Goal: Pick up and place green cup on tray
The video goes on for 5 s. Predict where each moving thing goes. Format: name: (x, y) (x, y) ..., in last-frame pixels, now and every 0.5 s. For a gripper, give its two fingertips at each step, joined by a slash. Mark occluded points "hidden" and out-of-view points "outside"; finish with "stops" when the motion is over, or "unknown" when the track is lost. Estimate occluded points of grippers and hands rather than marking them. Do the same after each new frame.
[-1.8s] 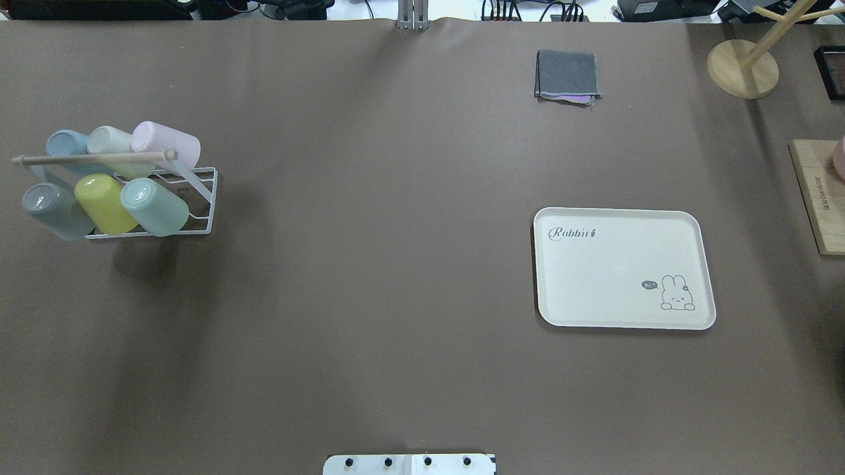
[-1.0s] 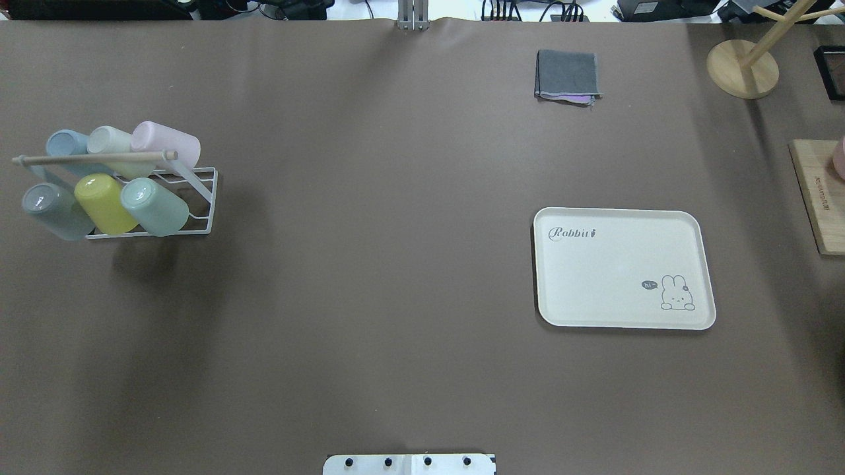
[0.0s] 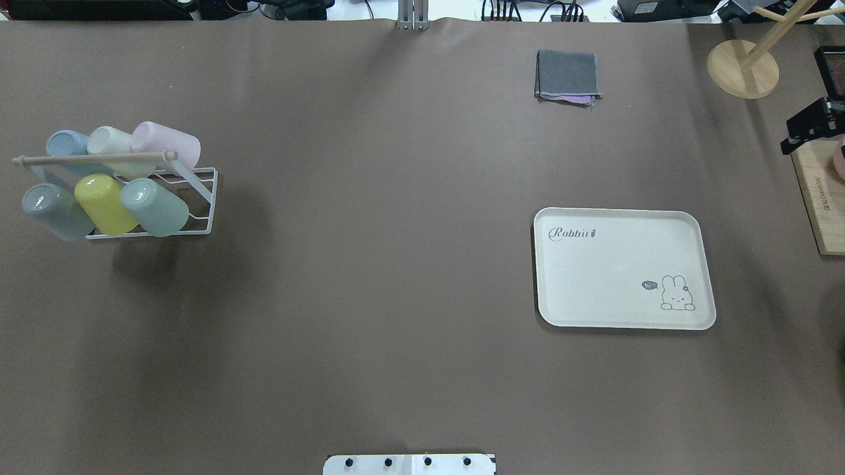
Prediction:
robot's left gripper: outside outside outside outside/(30, 194) (44, 235)/(89, 217) (108, 276)/(156, 261) (156, 323)/(205, 318) (177, 331)/(228, 333) (138, 328)/(192, 331) (84, 318)/(144, 329) (37, 267)/(87, 306)
robot's right gripper: (787, 152)/(844, 155) (738, 165)/(793, 171) (722, 187)/(775, 192) (700, 209)/(748, 214) (680, 212)/(724, 219) (686, 227)/(728, 234) (685, 244)/(724, 250) (694, 253)/(718, 256) (697, 256)/(717, 259) (694, 261)/(714, 263) (698, 262)/(706, 263)

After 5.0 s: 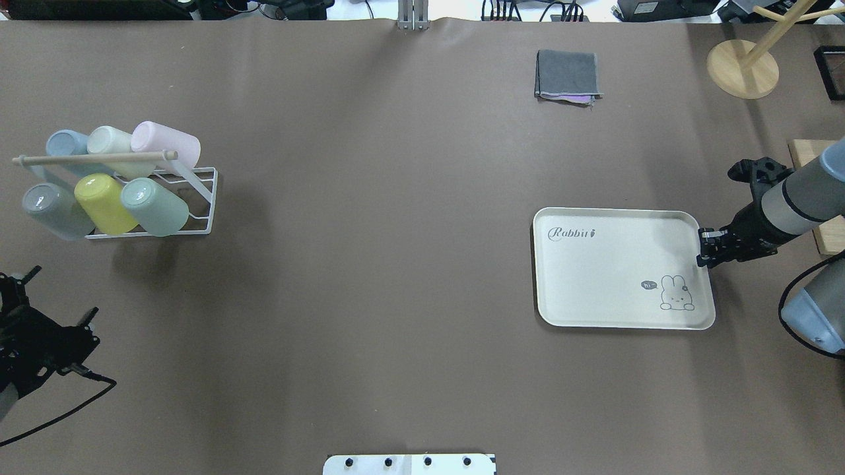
white rabbit tray: (623, 268) (623, 268) (624, 268) (626, 268) (626, 268) (622, 263) (613, 264) (598, 263) (569, 253) (539, 244) (508, 236)
robot's left gripper: (42, 274)/(95, 311) (25, 246)/(49, 288) (30, 237)/(5, 265) (46, 256)/outside (14, 256)/outside (3, 252)/outside (20, 266)/outside (58, 280)/outside (131, 300)/(69, 295) (193, 310)/(137, 307) (181, 284)/(127, 285)
robot's right gripper: (698, 262)/(707, 263) (697, 264)/(709, 265) (698, 266)/(716, 268) (703, 268)/(708, 269) (701, 270)/(707, 271) (702, 270)/(704, 271) (699, 268)/(702, 268) (686, 263)/(688, 263) (679, 251)/(681, 252) (667, 238)/(669, 239) (600, 236)/(603, 237)

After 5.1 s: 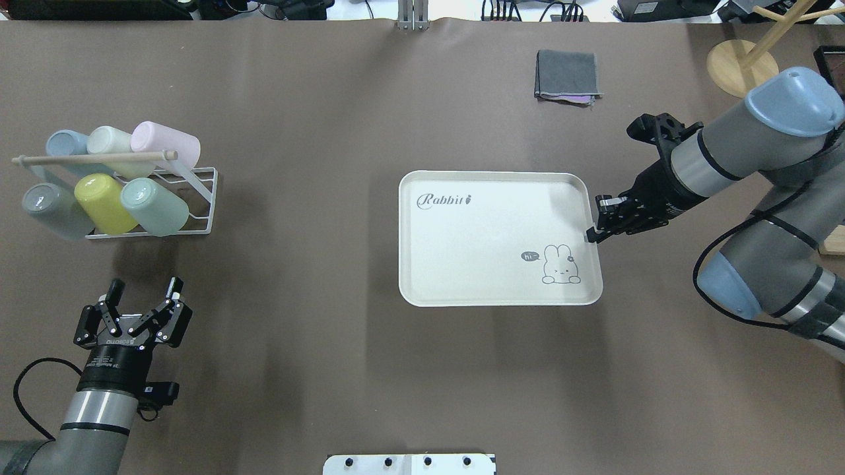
white rabbit tray: (499, 239) (439, 243) (404, 239) (391, 244) (391, 252) stops
robot's left gripper: (178, 279)/(123, 281) (169, 266)/(114, 269) (167, 254)/(113, 258) (174, 249)/(121, 255) (181, 242)/(128, 248) (182, 230)/(130, 237) (181, 218)/(129, 226) (189, 208)/(137, 218) (188, 207)/(137, 217) (190, 209)/(140, 218) (189, 205)/(146, 214)
robot's right gripper: (590, 237)/(592, 237) (529, 242)/(531, 242) (494, 240)/(497, 240) (478, 242)/(480, 242) (472, 246)/(481, 247) (462, 238)/(499, 243) (488, 219)/(532, 226) (524, 205)/(567, 210) (582, 190)/(625, 194) (683, 187)/(726, 190) (787, 168)/(829, 172)

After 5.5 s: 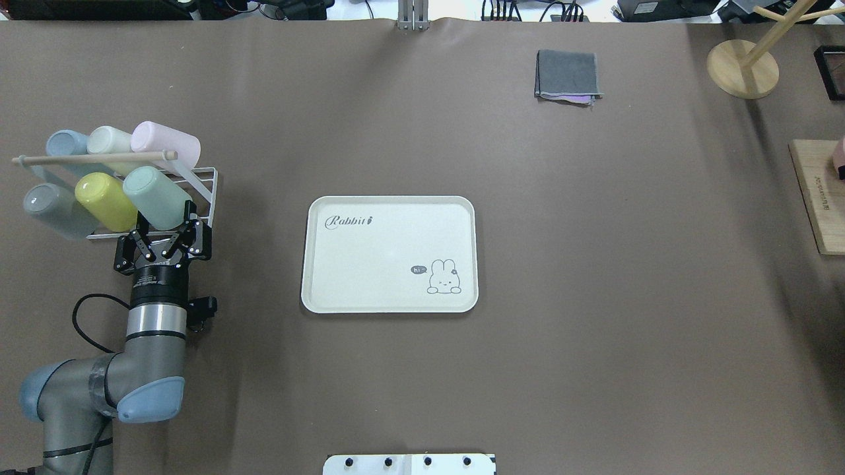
green cup: (157, 198) (154, 196) (143, 191) (123, 185) (97, 178) (80, 176) (92, 189) (127, 211) (166, 225) (206, 231) (236, 225)
robot's left gripper: (190, 204)/(147, 211) (187, 202)/(144, 209) (179, 198)/(134, 204) (160, 194)/(112, 199) (132, 186)/(82, 190) (119, 182)/(80, 192) (115, 187)/(107, 208) (125, 198)/(150, 226) (158, 216)/(193, 244) (197, 217)/(231, 246) (223, 213)/(257, 241)
robot's right gripper: (841, 175)/outside outside outside outside outside outside stops

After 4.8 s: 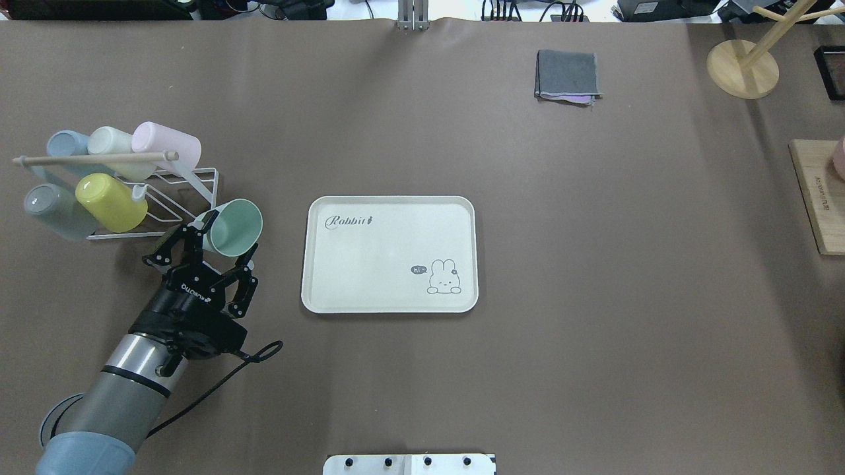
green cup: (230, 228) (245, 220) (251, 213) (259, 211) (266, 210) (253, 210) (224, 199) (222, 203) (220, 206) (231, 211) (242, 216)
robot's left gripper: (217, 214)/(251, 242) (231, 207)/(263, 232) (240, 200)/(271, 226) (244, 199)/(274, 226) (258, 195)/(289, 222) (241, 199)/(272, 224) (205, 188)/(246, 208) (188, 190)/(237, 208) (201, 201)/(244, 215) (221, 210)/(265, 223) (222, 211)/(266, 224)

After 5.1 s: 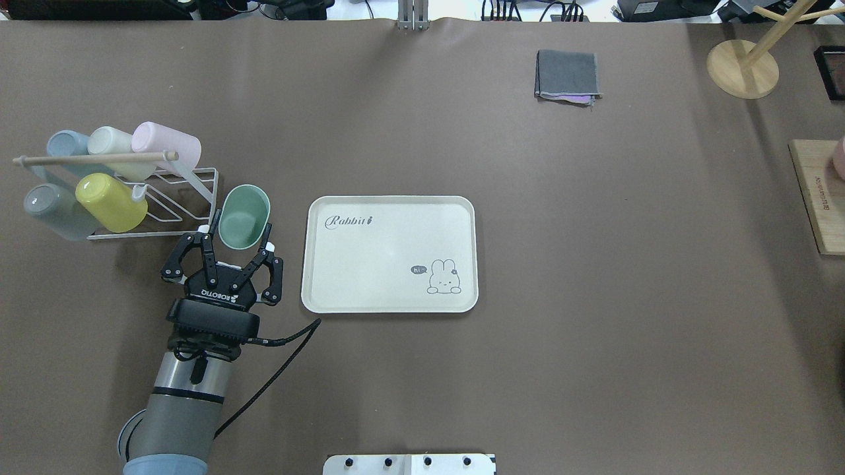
green cup: (244, 216) (243, 221) (222, 240) (173, 247) (166, 252) (195, 251) (267, 213) (333, 175) (362, 171) (370, 187) (372, 203)
robot's left gripper: (223, 212)/(266, 225) (223, 215)/(266, 228) (203, 237)/(242, 246) (152, 243)/(188, 247) (133, 248)/(170, 251) (169, 248)/(207, 250) (241, 218)/(279, 218) (322, 167)/(359, 165) (346, 168)/(381, 167) (354, 191)/(387, 191) (355, 204)/(389, 204)

